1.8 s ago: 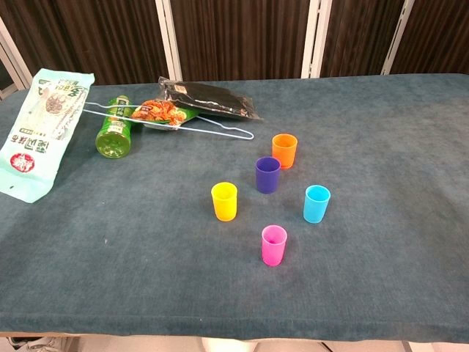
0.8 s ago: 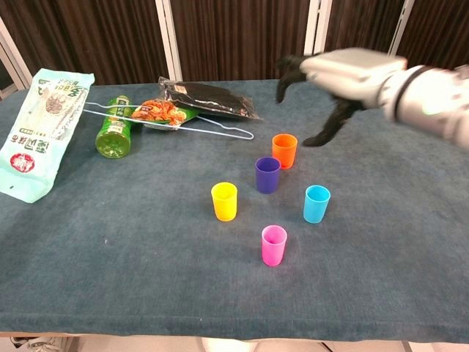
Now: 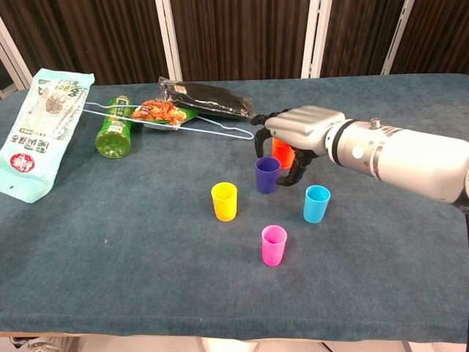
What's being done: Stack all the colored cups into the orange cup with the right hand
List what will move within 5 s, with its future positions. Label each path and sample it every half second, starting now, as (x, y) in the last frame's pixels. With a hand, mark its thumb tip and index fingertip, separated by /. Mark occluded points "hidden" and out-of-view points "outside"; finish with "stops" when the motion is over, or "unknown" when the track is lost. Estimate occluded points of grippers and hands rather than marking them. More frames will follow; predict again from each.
purple cup: (267, 175) (273, 141) (282, 114) (290, 131) (286, 147) hidden hidden (284, 150) stops
yellow cup: (224, 202) (224, 202) (224, 202) (224, 202) (224, 202) (224, 202) (231, 172) (255, 130) (286, 118) (285, 140) (284, 149)
silver five-fingered robot hand: (278, 181)/(260, 155) (279, 150)/(266, 123) (285, 125)/(276, 97) (296, 140)/(284, 116) (268, 162)/(242, 113) (240, 198)/(214, 161) (240, 178)/(221, 149) (260, 137)/(250, 112) (290, 125)/(283, 101) (293, 136)/(277, 99) (307, 162)/(270, 114)

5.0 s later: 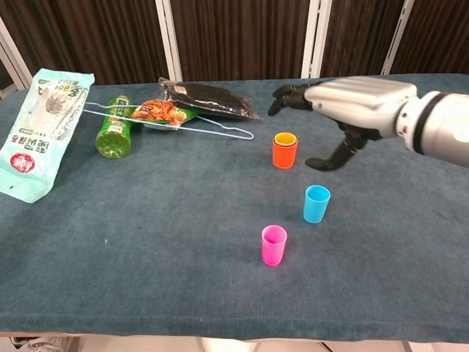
light blue cup: (316, 204) (316, 204) (313, 194) (302, 156) (289, 117) (288, 136) (284, 148) stops
pink cup: (273, 245) (273, 245) (273, 245) (273, 245) (273, 245) (273, 245) (273, 245) (273, 245) (273, 244) (279, 105) (292, 119)
silver five-fingered robot hand: (307, 162)/(270, 114) (337, 208)/(305, 178) (326, 197)/(304, 174) (310, 159)/(298, 139) (294, 121)/(288, 100) (290, 153)/(272, 120) (300, 221)/(248, 162) (293, 254)/(258, 224) (280, 252)/(262, 233) (284, 113)/(274, 89) (294, 125)/(287, 104)

